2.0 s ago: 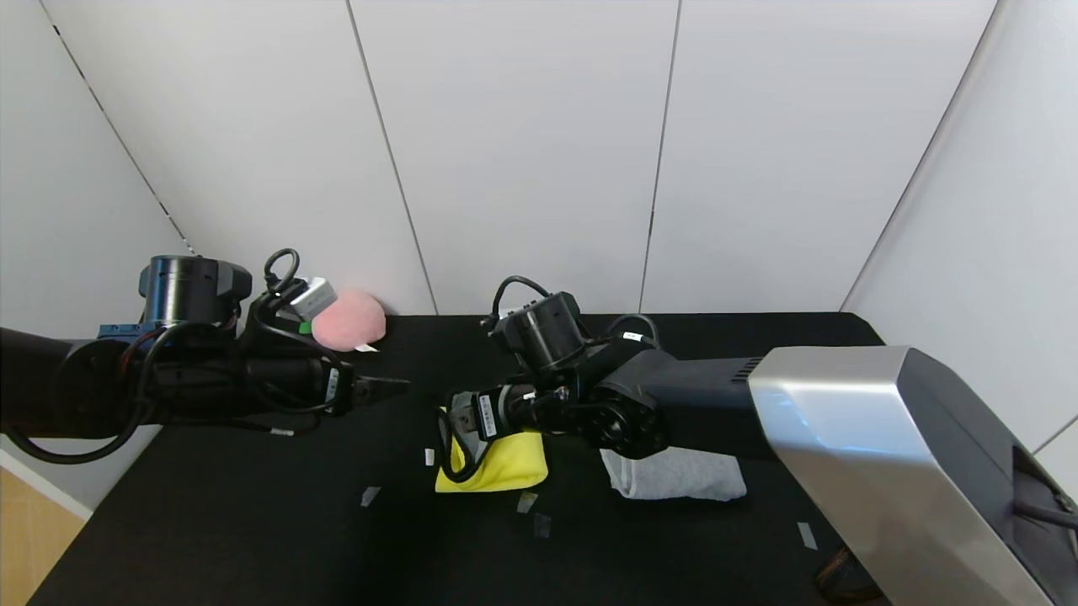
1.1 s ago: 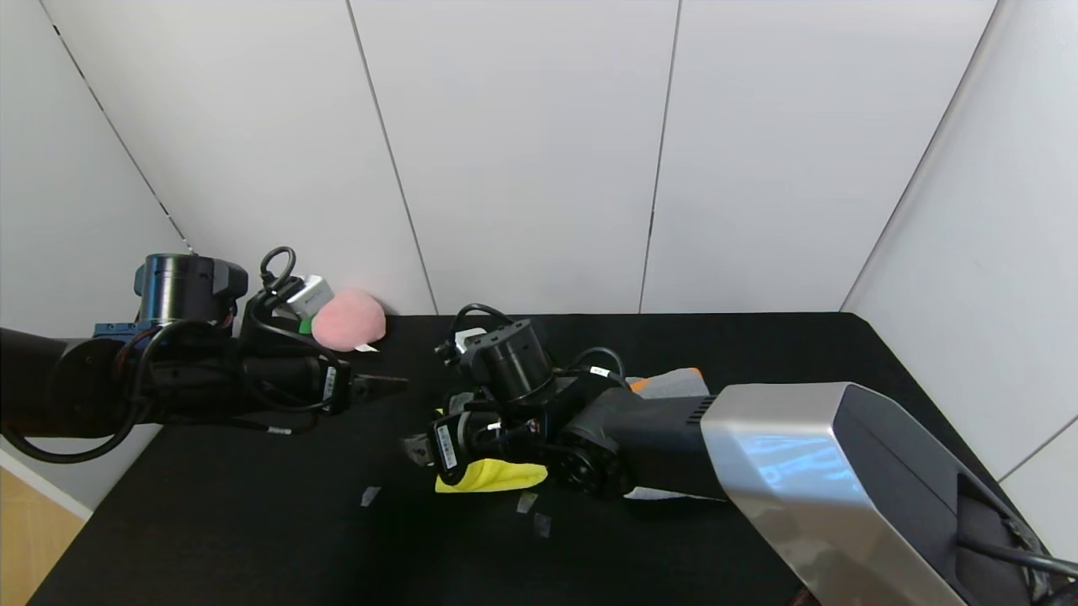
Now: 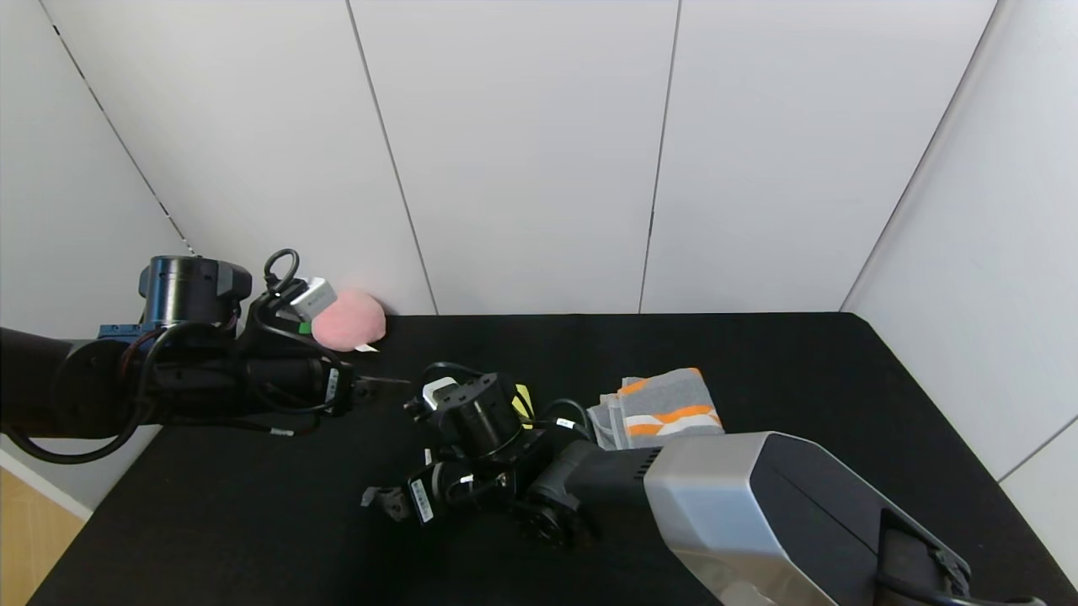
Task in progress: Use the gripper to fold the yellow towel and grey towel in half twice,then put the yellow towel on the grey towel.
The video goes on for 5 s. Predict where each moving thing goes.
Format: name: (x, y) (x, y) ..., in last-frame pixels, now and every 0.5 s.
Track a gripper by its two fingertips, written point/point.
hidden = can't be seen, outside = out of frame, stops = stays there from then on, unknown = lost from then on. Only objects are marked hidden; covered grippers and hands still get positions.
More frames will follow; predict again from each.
robot's left gripper: (345, 372)/(403, 388) (348, 373)/(405, 389) (350, 376)/(406, 391) (363, 389)/(417, 405) (387, 406)/(441, 412) (402, 428)/(455, 434) (419, 450)/(472, 459) (422, 467)/(475, 477) (418, 489)/(471, 502) (425, 489)/(478, 503) (434, 465)/(485, 479)
robot's right gripper: (387, 492)/(455, 455) (389, 461)/(458, 426) (440, 412)/(507, 386) (478, 399)/(544, 381) (480, 399)/(546, 386) (488, 399)/(554, 388) (493, 404)/(556, 393) (487, 419)/(549, 406) (481, 428)/(543, 414) stops

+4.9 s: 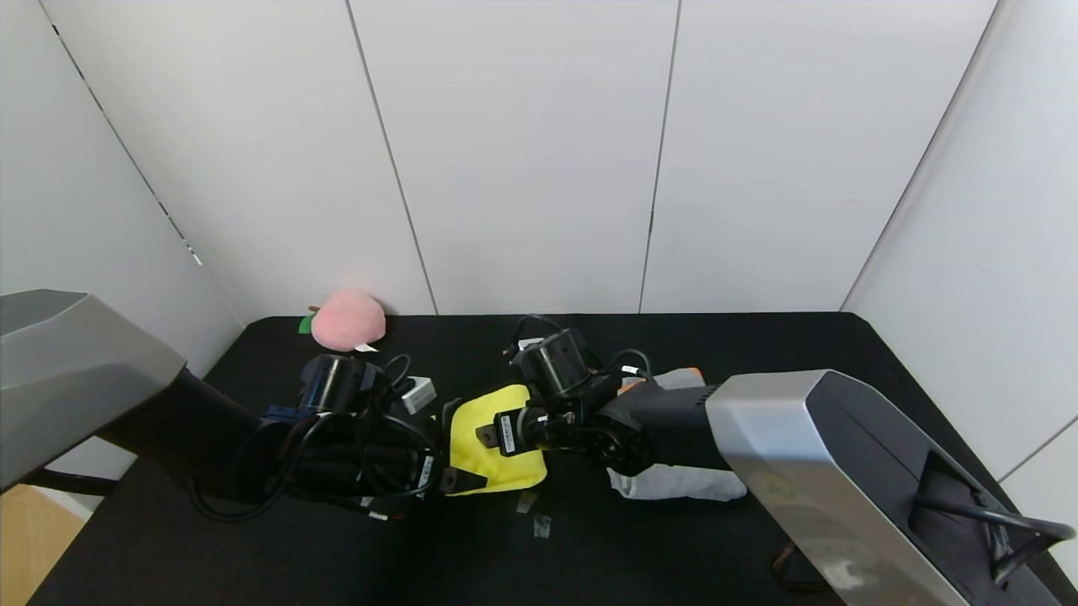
yellow towel: (490, 441) (490, 441) (488, 441) (487, 441) (485, 441) (483, 441) (485, 441) (485, 439) (495, 424) (541, 402) (608, 393)
robot's left gripper: (431, 468)/(483, 482) (437, 469)/(489, 483) (434, 466)/(485, 478) (447, 472)/(472, 479) (459, 476)/(464, 477) (459, 477)/(464, 478) (459, 477)/(464, 478) (458, 472)/(462, 473) (457, 452)/(462, 454) (499, 439)/(506, 441) (568, 430)/(574, 434)
robot's right gripper: (483, 431)/(544, 417) (485, 429)/(545, 415) (485, 429)/(545, 415) (485, 429)/(545, 415) (481, 428)/(541, 414) (480, 441)/(534, 427) (502, 438)/(513, 436) (506, 432)/(513, 430) (522, 412)/(528, 411) (570, 385)/(577, 384) (640, 368)/(647, 368)

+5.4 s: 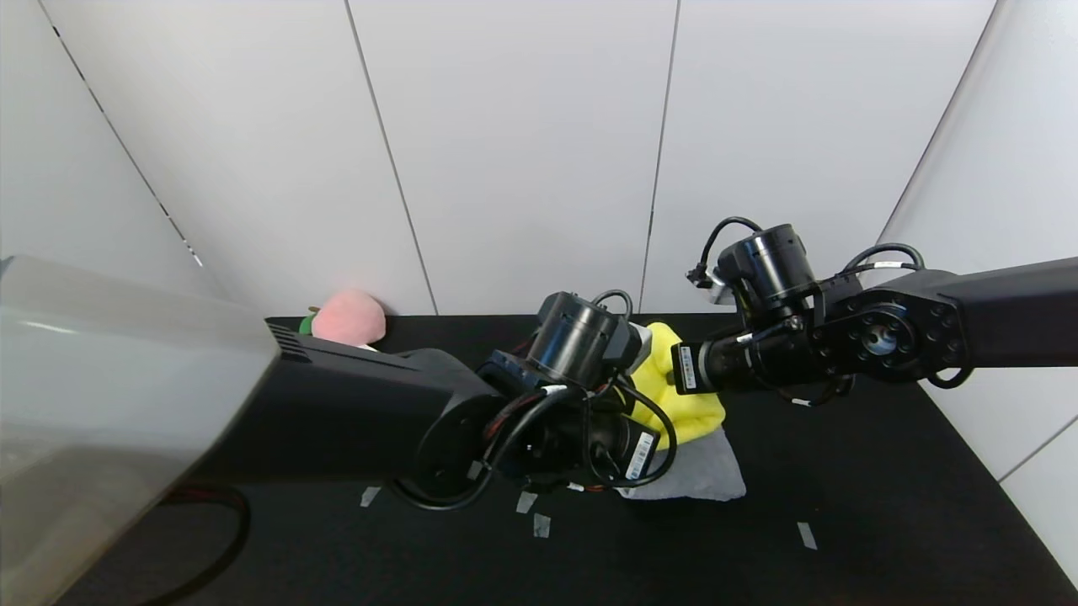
yellow towel: (665, 389) (684, 406) (686, 420) (688, 433) (686, 439) (679, 439) stops
robot's left gripper: (623, 444)/(630, 447) (644, 460)/(651, 464) (646, 477)/(652, 481) (636, 487)/(653, 498) (622, 471)/(672, 505) (618, 465)/(680, 507) (614, 461)/(682, 506) (611, 452)/(682, 498) (606, 449)/(678, 496) (524, 407)/(600, 443) (447, 360)/(526, 380)
robot's right gripper: (697, 370)/(704, 370) (718, 385)/(724, 385) (717, 406)/(724, 406) (721, 409)/(741, 410) (701, 415)/(747, 416) (696, 411)/(752, 412) (694, 408)/(754, 409) (694, 401)/(757, 402) (695, 395)/(759, 397) (656, 377)/(721, 374) (648, 399)/(713, 393)

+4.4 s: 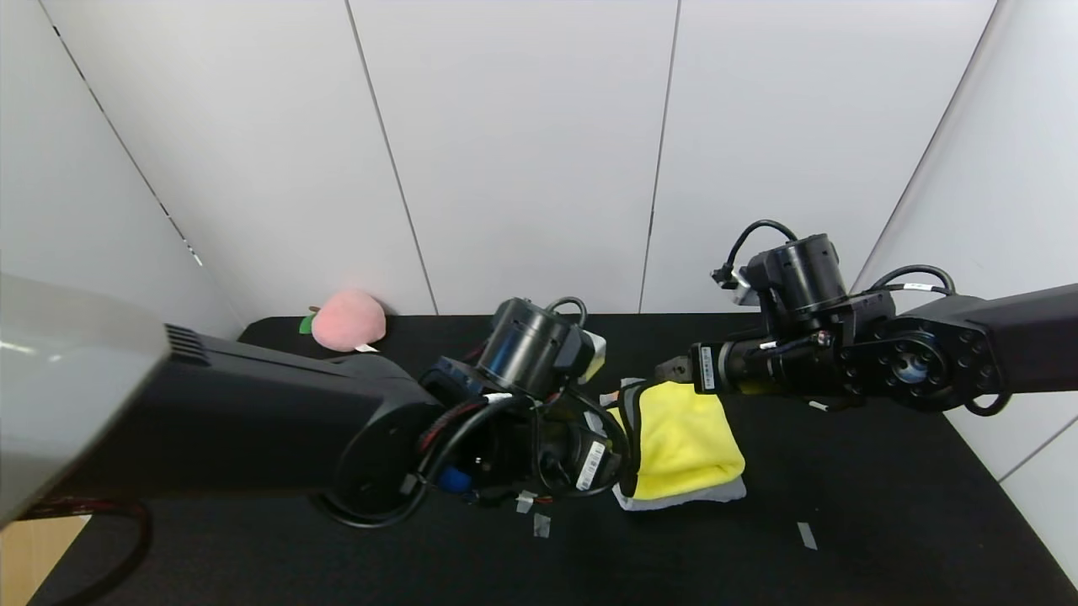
robot's left gripper: (544, 423)/(619, 462) (458, 361)/(537, 383) (425, 365)/(500, 378) (416, 364)/(489, 374) (417, 366)/(489, 376) (417, 367)/(489, 377) (419, 369)/(491, 379) (413, 371)/(486, 382) (358, 377)/(442, 392) (244, 415)/(345, 443) (117, 495)/(228, 541)
robot's right gripper: (665, 371)/(730, 370) (648, 393)/(713, 388) (645, 432)/(711, 423) (629, 467)/(695, 455) (626, 477)/(691, 465) (626, 471)/(692, 459) (631, 438)/(701, 425) (658, 421)/(734, 409) (737, 421)/(824, 411) (846, 429)/(946, 423) (1002, 485)/outside

